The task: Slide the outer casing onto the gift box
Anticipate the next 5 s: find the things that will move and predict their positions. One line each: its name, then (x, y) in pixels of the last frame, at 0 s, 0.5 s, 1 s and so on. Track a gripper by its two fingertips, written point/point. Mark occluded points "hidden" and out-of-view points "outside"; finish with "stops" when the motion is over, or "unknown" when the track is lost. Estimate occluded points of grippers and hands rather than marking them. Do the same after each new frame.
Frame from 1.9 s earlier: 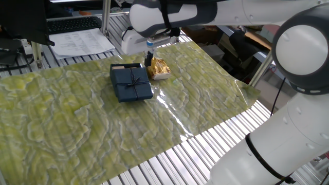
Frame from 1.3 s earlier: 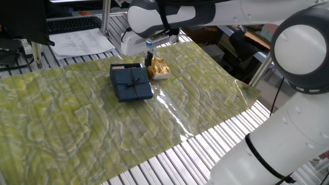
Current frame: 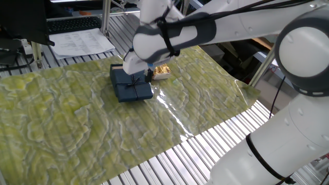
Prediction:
gripper: (148, 81)/(148, 81) (147, 84)/(147, 84) (146, 85)/(146, 85) (146, 85)/(146, 85) (144, 90)/(144, 90) (142, 91)/(142, 91) (142, 94)/(142, 94) (141, 96)/(141, 96) (141, 97)/(141, 97) (139, 98)/(139, 98) (138, 98)/(138, 98)

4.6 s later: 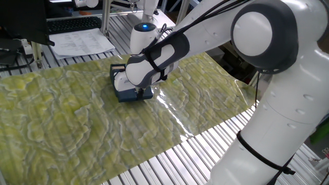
gripper: (139, 98)/(139, 98) (138, 98)/(138, 98) (137, 100)/(137, 100) (135, 106)/(135, 106) (134, 103)/(134, 103) (133, 102)/(133, 102) (132, 100)/(132, 100) (131, 97)/(131, 97) (128, 89)/(128, 89) (134, 94)/(134, 94) (137, 100)/(137, 100)

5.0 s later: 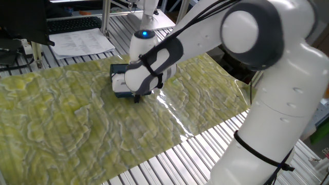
gripper: (137, 101)/(137, 101) (134, 105)/(134, 105) (131, 98)/(131, 98) (131, 97)/(131, 97) (131, 94)/(131, 94) (131, 90)/(131, 90) (131, 87)/(131, 87) (133, 89)/(133, 89) (138, 92)/(138, 92) (135, 93)/(135, 93) (132, 90)/(132, 90)

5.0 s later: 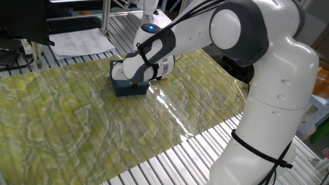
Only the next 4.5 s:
gripper: (132, 90)/(132, 90) (132, 90)/(132, 90) (130, 87)/(130, 87) (130, 86)/(130, 86) (129, 87)/(129, 87) (128, 85)/(128, 85) (123, 74)/(123, 74) (124, 64)/(124, 64) (131, 63)/(131, 63) (139, 72)/(139, 72)

